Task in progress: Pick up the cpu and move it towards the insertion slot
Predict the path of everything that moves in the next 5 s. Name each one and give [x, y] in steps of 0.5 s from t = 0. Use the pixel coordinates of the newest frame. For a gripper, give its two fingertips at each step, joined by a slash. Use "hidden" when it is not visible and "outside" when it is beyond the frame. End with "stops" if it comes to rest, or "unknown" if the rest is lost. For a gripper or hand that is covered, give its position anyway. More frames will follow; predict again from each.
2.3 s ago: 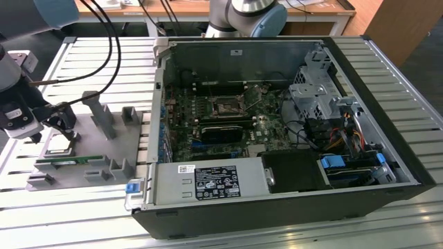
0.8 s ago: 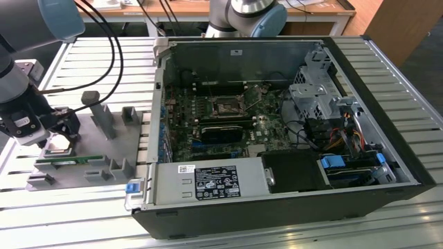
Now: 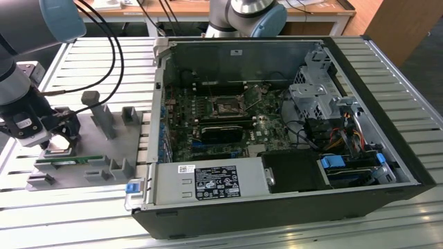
gripper: [44, 149]/[75, 147] [45, 149]/[74, 146] [45, 148]/[73, 146] [45, 148]/[71, 146] [46, 147]/[70, 145] [45, 147]/[70, 145] [45, 146]/[70, 144] [44, 146]/[70, 144] stops

